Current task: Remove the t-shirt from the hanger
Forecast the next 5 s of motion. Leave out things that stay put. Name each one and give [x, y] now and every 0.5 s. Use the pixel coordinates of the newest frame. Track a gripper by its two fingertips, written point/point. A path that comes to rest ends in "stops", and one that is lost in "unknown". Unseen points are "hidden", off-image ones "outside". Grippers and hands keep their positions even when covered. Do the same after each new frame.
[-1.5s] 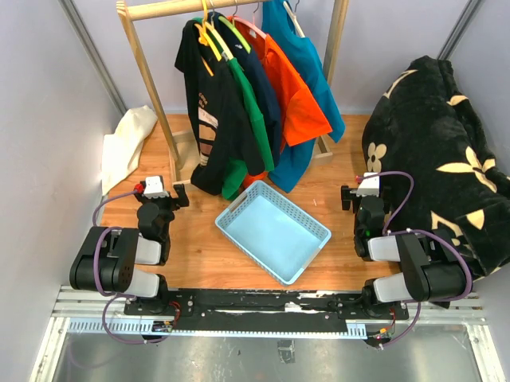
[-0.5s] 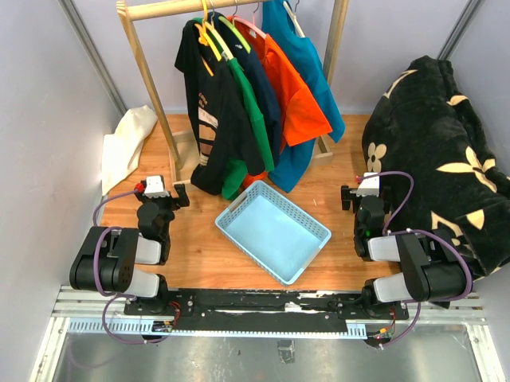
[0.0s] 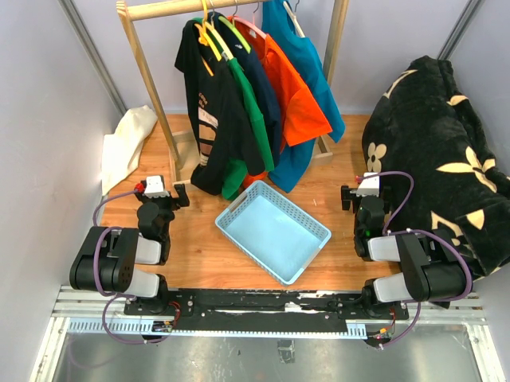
robot's left gripper: [156, 186]/[182, 183] [157, 186]/[183, 183] [154, 168]/[182, 167] [155, 156]/[180, 152] [158, 147]/[181, 143] [161, 153]/[185, 149] stops
robot's right gripper: [353, 191]/[381, 191] [352, 191]/[380, 191] [351, 166]/[382, 165] [351, 141]/[384, 141] [348, 82]/[382, 78] [305, 51]/[332, 44] [300, 59]/[321, 53] [300, 61]/[316, 57] [301, 61]/[313, 58] [307, 54]/[311, 53] [311, 51]/[313, 51]

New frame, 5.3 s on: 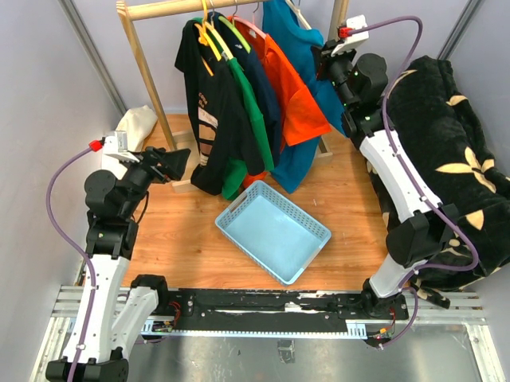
teal t-shirt: [305, 95] [313, 99] [322, 106] [348, 124] [354, 142] [358, 159] [357, 162] [357, 163] [357, 164] [355, 166] [352, 167]
white plastic hanger: [297, 18] [308, 25] [322, 39] [359, 47] [366, 76] [370, 102] [366, 107] [364, 109] [363, 110] stops
robot's left gripper: [165, 150]/[188, 149] [164, 136]/[187, 136] [168, 116]/[192, 119] [224, 102]/[249, 110] [288, 80]/[317, 91] [309, 84]/[338, 94] [320, 82]/[347, 91] [330, 83]/[346, 87] [345, 89]/[346, 89] [352, 118]/[352, 118] [359, 137]/[361, 139]
robot's right gripper: [314, 45]/[316, 44] [325, 44]/[327, 43] [338, 69]/[340, 68] [373, 84]/[375, 84] [386, 127]/[388, 127] [387, 145]/[389, 144] [386, 149]/[388, 149] [383, 151]/[385, 150] [382, 151]/[384, 151] [379, 151]/[381, 150] [377, 149]/[379, 149]

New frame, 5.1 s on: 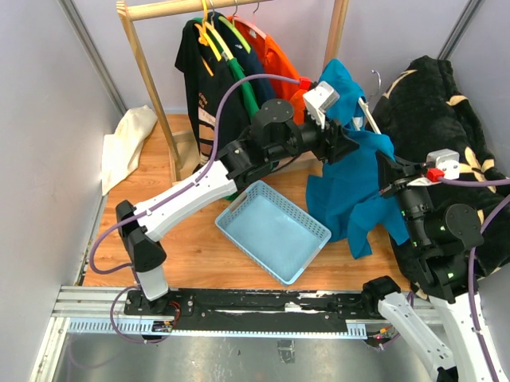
teal t-shirt: [351, 167] [351, 168] [351, 169] [351, 169] [351, 170] [351, 171] [351, 172] [349, 170] [348, 166] [349, 161] [332, 156]
white plastic hanger: [362, 113] [360, 114] [356, 114] [355, 115] [354, 114] [351, 113] [349, 112] [346, 107] [344, 101] [347, 99] [349, 100]
robot's left gripper: [348, 134]/[360, 146] [333, 98]/[357, 124] [348, 96]/[370, 124] [357, 91]/[376, 115] [364, 100]/[371, 110] [368, 103]/[368, 104] [361, 94]/[361, 95] [359, 90]/[359, 90] [357, 84]/[358, 84] [355, 74]/[355, 74] [352, 67]/[352, 67]
robot's right gripper: [378, 149]/[380, 149] [378, 151]/[380, 151] [374, 153]/[376, 152] [373, 154]/[375, 153] [375, 155]/[377, 155] [369, 158]/[381, 154] [366, 172]/[402, 159] [375, 188]/[404, 180] [387, 189]/[388, 189] [395, 209]/[396, 209] [398, 215]/[406, 214]

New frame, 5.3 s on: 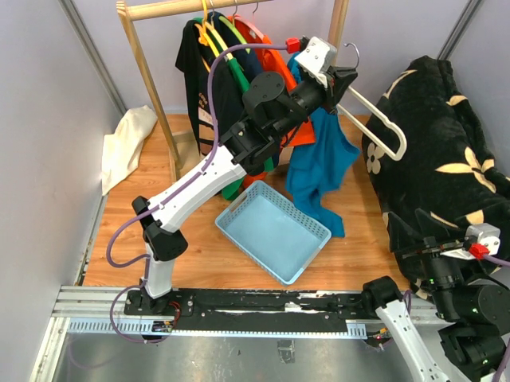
teal t-shirt: [318, 154] [309, 162] [309, 163] [308, 163] [310, 164] [313, 166] [316, 164] [320, 160] [322, 160] [326, 157] [326, 155]
white plastic hanger: [351, 101] [349, 119] [348, 119] [349, 121] [352, 128] [355, 135] [361, 138] [369, 136] [371, 136] [382, 136] [406, 142]
robot's left gripper: [356, 71]/[356, 71] [356, 96]/[357, 96] [355, 95]/[355, 95] [355, 100]/[356, 100] [354, 99]/[355, 100] [350, 100]/[359, 109] [327, 110]/[340, 122] [339, 117]/[353, 129] [354, 114]/[358, 118] [358, 112]/[358, 112] [340, 79]/[341, 79]
robot's right gripper: [391, 210]/[416, 207] [381, 170]/[407, 164] [374, 149]/[392, 144] [376, 149]/[383, 147] [373, 149]/[376, 148] [383, 152]/[386, 152] [390, 152]/[392, 152] [399, 155]/[401, 154] [400, 156]/[403, 155] [405, 159]/[407, 158] [437, 175]/[440, 174]

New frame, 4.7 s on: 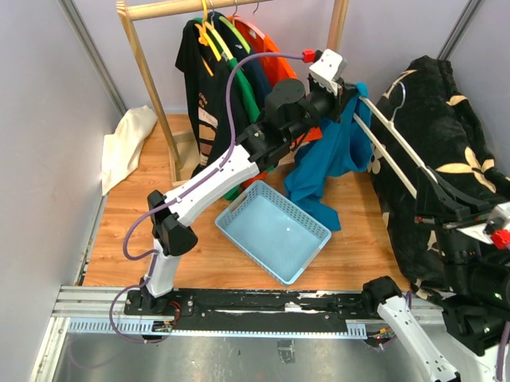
teal t-shirt: [329, 154] [324, 156] [321, 157] [313, 146] [282, 160] [305, 166] [291, 180] [267, 217] [274, 229] [282, 231] [284, 235]
white plastic hanger: [388, 135] [421, 147] [440, 152] [439, 155] [437, 159] [434, 161] [431, 162] [410, 159] [389, 147] [371, 130] [356, 118]
robot's left gripper: [355, 87]/[355, 88] [330, 78]/[331, 78] [349, 81]/[350, 81] [308, 30]/[308, 30] [311, 55]/[311, 56] [313, 73]/[314, 73] [284, 109]/[284, 109] [273, 145]/[274, 145] [276, 193]/[276, 193] [275, 232]/[275, 232] [265, 233]/[286, 248]
robot's right gripper: [420, 164]/[423, 164] [457, 186]/[461, 186] [470, 186]/[473, 186] [465, 184]/[469, 184] [463, 190]/[466, 190] [462, 192]/[465, 192] [460, 192]/[463, 192] [439, 183]/[442, 183] [416, 167]/[419, 167] [396, 144]/[398, 144] [382, 131]/[385, 131]

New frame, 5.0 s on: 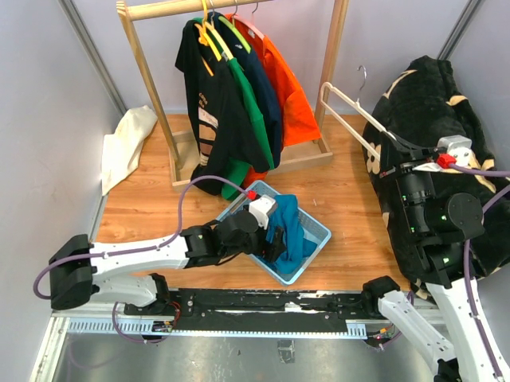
white plastic hanger: [355, 117] [340, 91] [314, 48] [301, 35] [306, 30] [300, 33] [302, 32] [302, 33] [298, 30] [297, 29] [303, 29]
robot's left gripper: [265, 232]/[286, 247] [246, 210]/[271, 222] [225, 201]/[252, 211] [216, 197]/[244, 204] [216, 197]/[245, 204] [215, 194]/[245, 201] [214, 190]/[243, 198] [218, 191]/[247, 199] [218, 190]/[247, 199] [216, 189]/[245, 198] [213, 189]/[242, 197]
robot's right gripper: [382, 130]/[384, 130] [364, 102]/[366, 101] [339, 57]/[341, 56] [332, 42]/[334, 42] [342, 37]/[343, 36] [336, 40]/[338, 39] [342, 39]/[362, 34] [315, 53]/[336, 43] [284, 56]/[303, 46] [269, 59]/[286, 50] [270, 62]/[287, 54]

